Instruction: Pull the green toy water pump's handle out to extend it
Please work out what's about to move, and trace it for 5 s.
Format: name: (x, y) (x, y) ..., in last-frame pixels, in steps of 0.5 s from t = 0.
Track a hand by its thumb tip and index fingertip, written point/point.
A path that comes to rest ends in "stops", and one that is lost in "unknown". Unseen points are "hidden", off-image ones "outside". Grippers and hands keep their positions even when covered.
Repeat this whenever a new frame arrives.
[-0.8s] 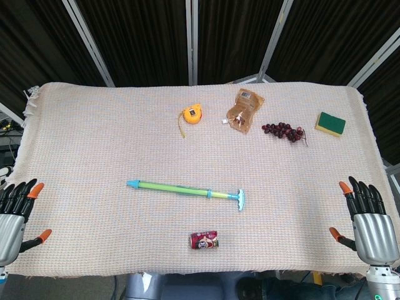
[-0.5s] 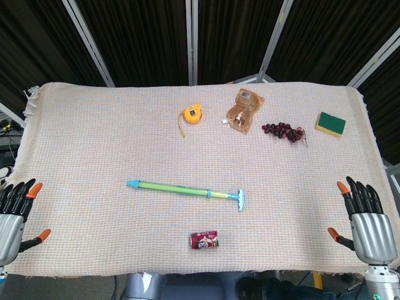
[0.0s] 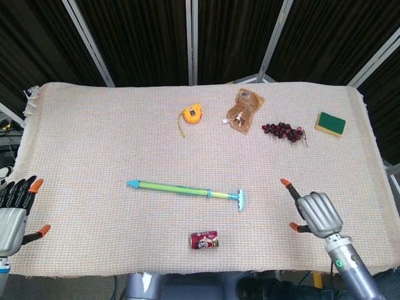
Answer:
left robot hand: (49, 226)/(42, 180) (51, 223)/(46, 178) (52, 223)/(47, 178) (52, 223)/(47, 177) (52, 222)/(47, 177) (57, 219)/(54, 176) (84, 208)/(88, 173) (129, 204)/(134, 183) (145, 208)/(150, 187) (147, 206)/(150, 191) (146, 202)/(149, 191)
right robot hand: (291, 224)/(282, 180) (238, 212)/(226, 186) (237, 208)/(228, 188) (236, 205)/(229, 189) (233, 202)/(227, 188) (231, 199)/(225, 188) (231, 199)/(225, 188) (233, 199)/(227, 187) (233, 199)/(226, 187) stops

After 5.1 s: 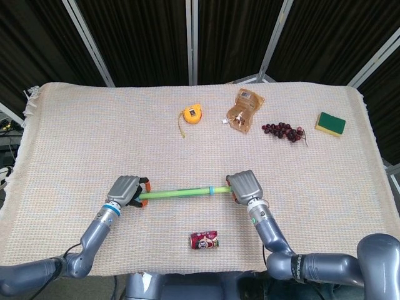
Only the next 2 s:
green toy water pump: (186, 193) (189, 185) (189, 179) (193, 174) (192, 179)
left robot hand: (146, 201)/(149, 191) (134, 196)/(135, 186) (121, 194)/(121, 183) (114, 191)/(113, 181) (114, 192)/(117, 158)
right robot hand: (234, 196)/(229, 185) (245, 184)/(242, 174) (262, 175)/(259, 166) (276, 166)/(274, 157) (280, 185)/(273, 143)

